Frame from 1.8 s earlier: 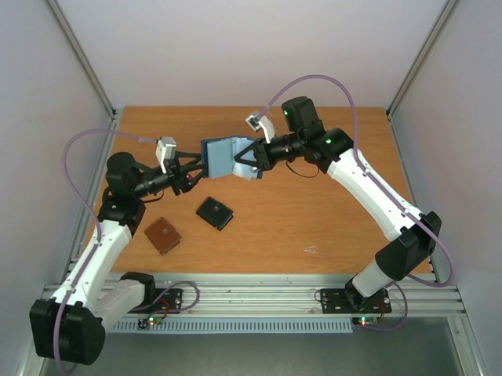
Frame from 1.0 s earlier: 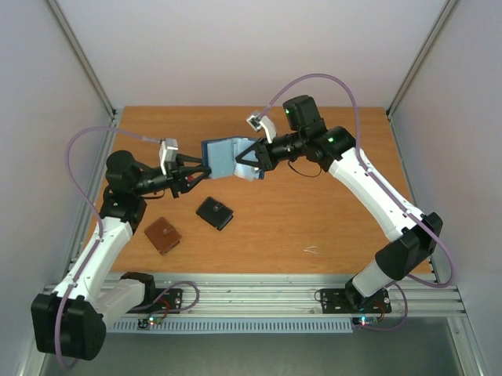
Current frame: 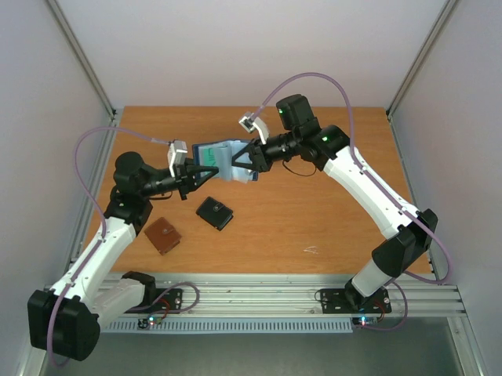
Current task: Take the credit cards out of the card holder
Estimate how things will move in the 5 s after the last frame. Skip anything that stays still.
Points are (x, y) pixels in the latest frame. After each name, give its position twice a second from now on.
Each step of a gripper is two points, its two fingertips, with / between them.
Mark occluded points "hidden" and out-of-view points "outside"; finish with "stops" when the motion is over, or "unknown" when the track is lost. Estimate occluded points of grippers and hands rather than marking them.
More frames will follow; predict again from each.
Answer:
blue card holder with clear sleeves: (225, 161) (223, 155) (225, 157) (232, 157) (224, 155) (219, 153) (214, 151) (220, 151) (226, 152) (219, 147) (218, 142)
green credit card: (210, 161) (207, 156) (211, 157) (220, 157) (212, 156) hidden hidden (213, 154) (214, 154) (208, 149) (206, 145)
robot's left gripper: (217, 167)/(217, 168) (214, 163)/(215, 164) (215, 164)/(216, 165) (215, 162)/(217, 166) (202, 156)/(203, 157) (177, 156)/(178, 157) (191, 159)/(192, 159) (206, 159)/(206, 159) (211, 160)/(212, 161) (208, 157)/(208, 157) (195, 163)/(195, 163)
robot's right gripper: (229, 164)/(229, 162) (232, 166)/(241, 143) (223, 156)/(226, 150) (236, 158)/(236, 157) (242, 158)/(253, 141) (231, 160)/(243, 141) (209, 159)/(229, 141) (237, 159)/(250, 145) (236, 155)/(237, 154) (241, 157)/(243, 149) (215, 159)/(218, 150)

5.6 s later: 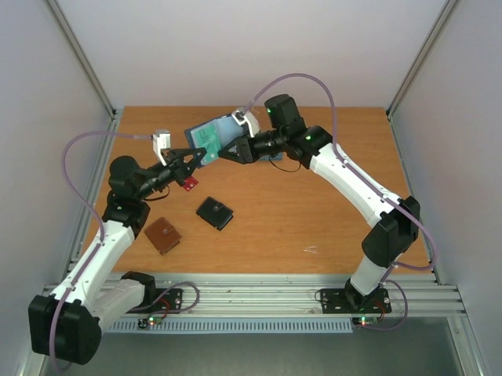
blue card holder with clear sleeves: (220, 138) (224, 143) (225, 144) (224, 144) (225, 144) (227, 146) (228, 147) (228, 148) (228, 148) (219, 148) (204, 149)
green credit card: (207, 143) (213, 148) (214, 149) (213, 148) (214, 148) (219, 150) (224, 150) (224, 151) (224, 150) (249, 149) (292, 147)
robot's left gripper: (204, 149)/(204, 149) (210, 154)/(210, 155) (210, 155)/(210, 155) (210, 154)/(210, 155) (211, 154)/(211, 156) (212, 156)/(212, 157) (212, 157)/(213, 157) (213, 157)/(213, 157) (212, 157)/(213, 157) (211, 155)/(211, 155) (195, 158)/(196, 158)
robot's right gripper: (219, 157)/(221, 152) (227, 150)/(227, 146) (225, 149)/(225, 148) (224, 148)/(224, 148) (224, 147)/(224, 147) (230, 147)/(230, 147) (234, 148)/(234, 148) (231, 150)/(231, 147) (231, 152)/(231, 150) (238, 149)/(238, 149) (297, 147)/(297, 147)

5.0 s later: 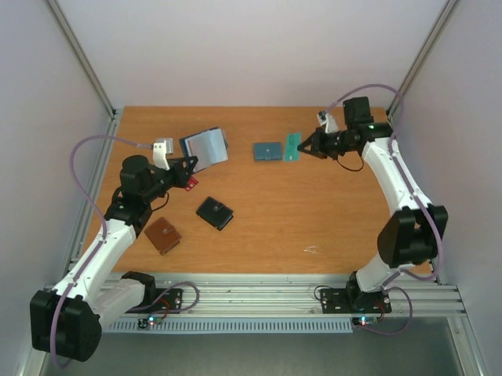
blue card holder with clear sleeves: (204, 149) (204, 151) (206, 151) (215, 148) (221, 147) (222, 149) (223, 151) (225, 152) (218, 158) (216, 156) (221, 150)
green credit card: (293, 147) (298, 184) (300, 203) stops
robot's left gripper: (195, 158)/(196, 158) (193, 160)/(194, 160) (194, 161)/(195, 161) (203, 155)/(204, 155) (210, 157)/(210, 157) (210, 157)/(211, 158) (212, 159)/(213, 160) (212, 161)/(213, 161) (207, 165)/(207, 165) (193, 171)/(193, 171) (209, 157)/(209, 157)
robot's right gripper: (297, 148)/(297, 148) (303, 196)/(303, 196) (308, 201)/(315, 202) (250, 166)/(256, 154) (204, 155)/(218, 138) (215, 145)/(219, 142) (221, 147)/(221, 147) (224, 150)/(224, 150) (264, 142)/(270, 138) (221, 166)/(225, 158) (220, 163)/(226, 153)

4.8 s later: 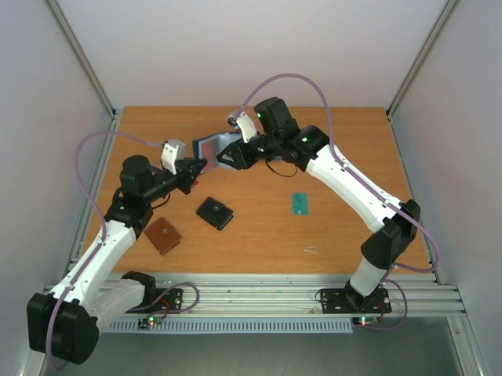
blue card holder with clear sleeves: (220, 153) (224, 146) (223, 146) (226, 149) (229, 153) (230, 154) (231, 154) stops
robot's left gripper: (204, 160)/(205, 160) (210, 157)/(210, 157) (210, 158)/(210, 158) (212, 160)/(212, 161) (213, 162)/(213, 162) (212, 160)/(214, 165) (208, 159)/(209, 160) (209, 157)/(211, 160) (212, 157)/(217, 166) (216, 164)/(217, 168) (215, 162)/(215, 163)
robot's right gripper: (218, 161)/(223, 152) (226, 156)/(230, 150) (223, 152)/(224, 148) (247, 142)/(252, 135) (245, 157)/(250, 138) (246, 149)/(246, 148) stops

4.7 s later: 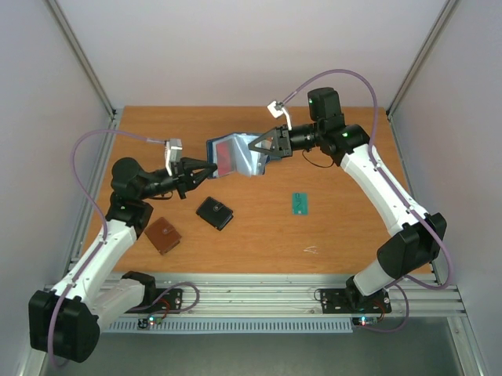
blue card holder with clear sleeves: (236, 155) (234, 155) (233, 154) (233, 155) (226, 157) (218, 159) (214, 163) (198, 169) (202, 167) (210, 161) (219, 161)
robot's left gripper: (216, 165)/(216, 165) (216, 164)/(216, 164) (216, 164)/(216, 164) (217, 165)/(217, 165) (215, 160)/(216, 161) (210, 154)/(214, 158) (205, 158)/(206, 158) (183, 168)/(184, 168) (195, 168)/(195, 169) (206, 157)/(207, 157) (206, 155)/(210, 158)
robot's right gripper: (249, 148)/(249, 148) (244, 146)/(244, 146) (239, 146)/(239, 146) (238, 147)/(238, 147) (236, 147)/(236, 146) (227, 153)/(227, 152) (231, 157)/(232, 151) (243, 158)/(262, 132) (221, 174)/(239, 149) (225, 179)/(237, 158) (226, 171)/(226, 170)

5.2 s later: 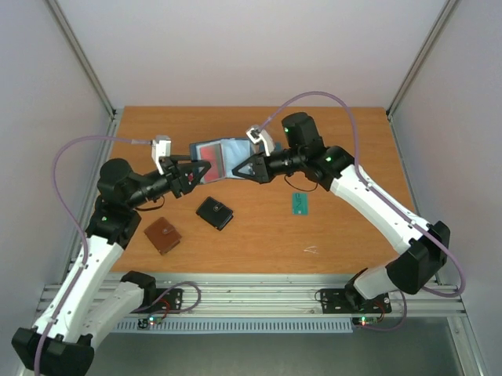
blue card holder with clear sleeves: (224, 161) (224, 147) (225, 143) (225, 145) (232, 141) (232, 142) (231, 141) (226, 143) stops
robot's left gripper: (202, 157)/(209, 164) (192, 154)/(197, 159) (195, 155)/(201, 162) (200, 156)/(203, 164) (199, 156)/(203, 166) (206, 155)/(210, 169) (205, 156)/(210, 171) (206, 159)/(207, 162) stops
robot's right gripper: (233, 173)/(233, 172) (235, 159)/(236, 158) (234, 160)/(234, 159) (235, 161)/(235, 160) (243, 155)/(243, 154) (243, 156)/(243, 155) (241, 154)/(241, 153) (238, 157)/(238, 156) stops

